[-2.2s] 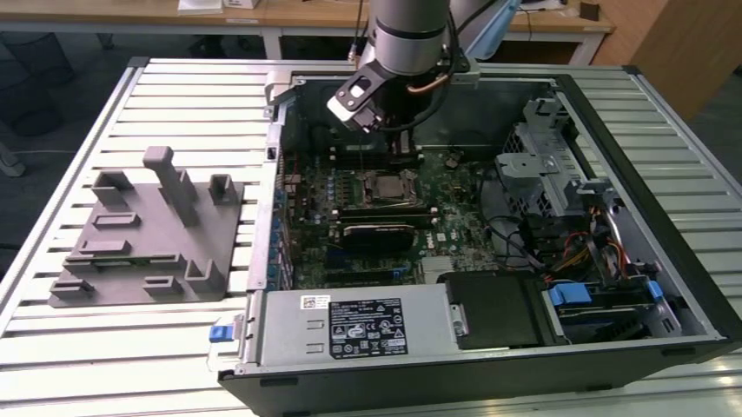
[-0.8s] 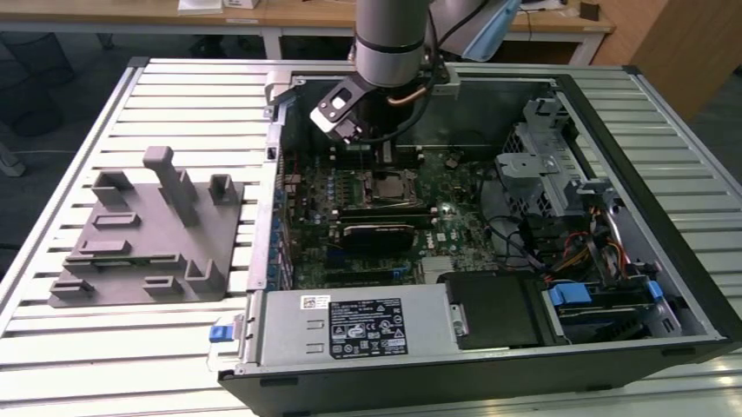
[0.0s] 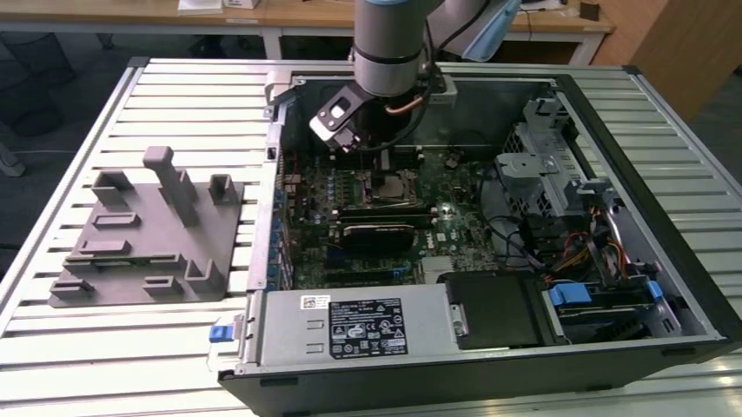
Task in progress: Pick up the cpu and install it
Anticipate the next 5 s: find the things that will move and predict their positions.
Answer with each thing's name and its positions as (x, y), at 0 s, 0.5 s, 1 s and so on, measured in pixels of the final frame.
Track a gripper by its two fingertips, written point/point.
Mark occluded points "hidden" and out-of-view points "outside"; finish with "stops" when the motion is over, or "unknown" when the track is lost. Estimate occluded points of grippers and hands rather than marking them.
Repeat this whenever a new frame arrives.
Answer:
metal CPU socket cover plate: (371, 183) (372, 183) (374, 183) (375, 183) (377, 183) (382, 185) (387, 186) stops

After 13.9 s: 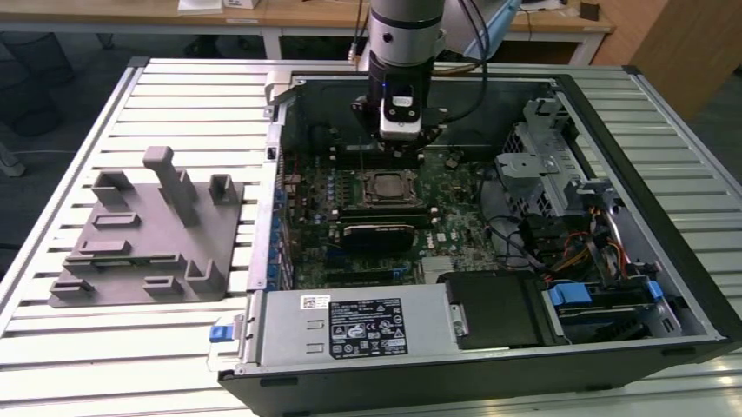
gripper: (390, 177)/(390, 177) (390, 177)/(390, 177) (390, 174)/(390, 173) (390, 171)/(390, 170) (390, 171)/(390, 171) (390, 171)/(390, 170) (390, 170)/(390, 170) (390, 170)/(389, 171) (383, 171)/(382, 171) (380, 171)/(379, 171) (369, 171)/(368, 171)

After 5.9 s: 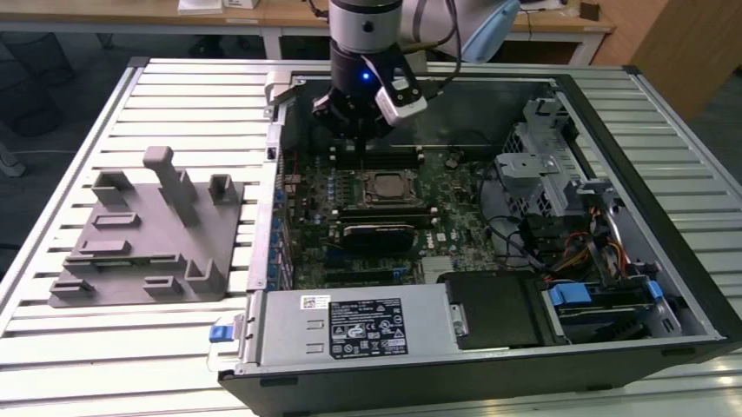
thin metal socket lever: (361, 155) (361, 155) (361, 155) (361, 155) (364, 155) (374, 160) (381, 163) stops
gripper: (359, 170)/(358, 170) (355, 167)/(355, 167) (352, 163)/(351, 163) (352, 160)/(352, 160) (358, 159)/(358, 159) (360, 159)/(359, 159) (368, 160)/(367, 160) (368, 159)/(368, 159) (371, 160)/(371, 160) (374, 162)/(374, 162) (376, 166)/(376, 166)

